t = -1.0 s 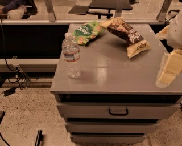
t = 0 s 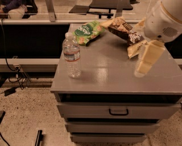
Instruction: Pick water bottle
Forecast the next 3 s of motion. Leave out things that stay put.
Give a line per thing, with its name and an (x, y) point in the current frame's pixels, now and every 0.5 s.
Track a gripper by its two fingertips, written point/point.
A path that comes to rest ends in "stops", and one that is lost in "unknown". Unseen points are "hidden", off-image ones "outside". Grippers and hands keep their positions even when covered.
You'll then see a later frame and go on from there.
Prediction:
clear plastic water bottle: (72, 56) (72, 56) (72, 56) (72, 56) (70, 57) (70, 53) (72, 42)
robot gripper: (138, 75)/(133, 29) (109, 67)/(104, 27) (83, 62)/(80, 29) (73, 61)/(73, 34) (65, 58)/(67, 44) (65, 53)/(67, 42) (67, 42)/(69, 30)

